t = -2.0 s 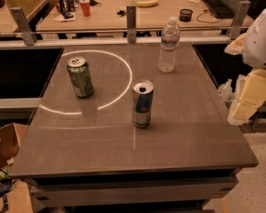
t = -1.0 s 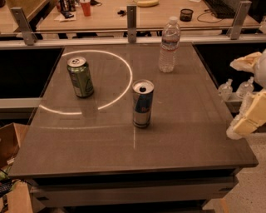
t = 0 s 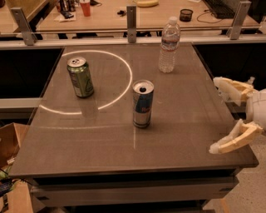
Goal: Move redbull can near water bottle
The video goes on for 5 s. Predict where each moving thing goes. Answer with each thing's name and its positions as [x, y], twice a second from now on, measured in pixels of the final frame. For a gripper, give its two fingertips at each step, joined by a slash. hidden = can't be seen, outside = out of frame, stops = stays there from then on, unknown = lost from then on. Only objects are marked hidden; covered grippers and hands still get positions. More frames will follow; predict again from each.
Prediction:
robot gripper: [212, 150]/[215, 81] [211, 150]/[215, 80] [211, 150]/[215, 79] [196, 159]/[206, 89] [174, 163]/[197, 95] [156, 161]/[189, 97] [145, 154]/[180, 95] [137, 146]/[173, 91] [131, 140]/[167, 90] [130, 132]/[162, 91] [133, 120]/[154, 94]

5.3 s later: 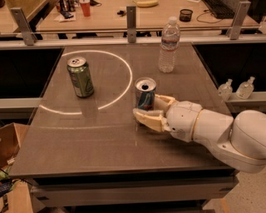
blue and silver Red Bull can: [144, 101] [158, 93] [181, 86] [199, 81] [198, 82] [200, 75] [201, 64] [198, 55] [194, 53] stops
robot gripper: [136, 112]/[149, 97] [150, 103]/[164, 88] [172, 94]/[187, 80] [190, 90]/[205, 76] [189, 90]/[205, 76] [191, 82]/[207, 71] [192, 72]/[208, 63] [189, 61]/[205, 54] [185, 57]/[201, 53] stops

